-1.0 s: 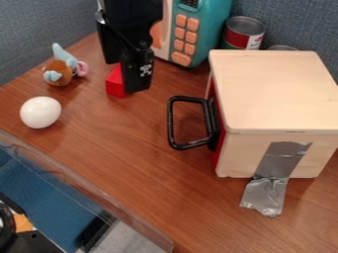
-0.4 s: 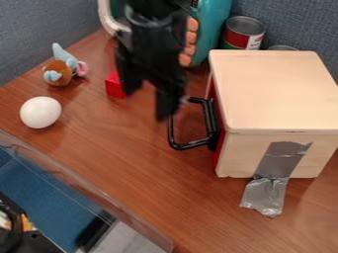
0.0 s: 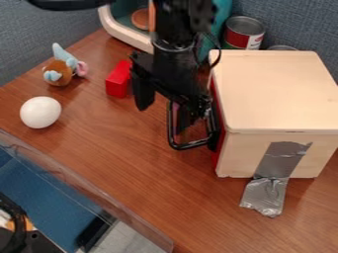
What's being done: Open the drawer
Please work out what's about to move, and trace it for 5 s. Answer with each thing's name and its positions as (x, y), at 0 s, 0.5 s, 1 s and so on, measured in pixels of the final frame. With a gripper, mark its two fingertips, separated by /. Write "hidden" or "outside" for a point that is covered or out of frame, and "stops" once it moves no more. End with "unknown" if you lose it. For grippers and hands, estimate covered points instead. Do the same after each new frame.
red-fronted wooden drawer with black handle: (249, 122) (249, 122) (249, 122) (249, 122) (247, 121) (235, 119) (194, 120) (185, 118) (176, 119) (171, 123) (170, 125)
black robot gripper: (142, 110)/(179, 133) (148, 104)/(186, 122) (143, 111)/(181, 127) (153, 131)/(186, 141) (157, 139)/(183, 146) (145, 135)/(163, 140) (99, 137)/(117, 143) (87, 132)/(105, 138) (76, 134)/(95, 140) (71, 135)/(94, 145) (68, 123)/(103, 146)

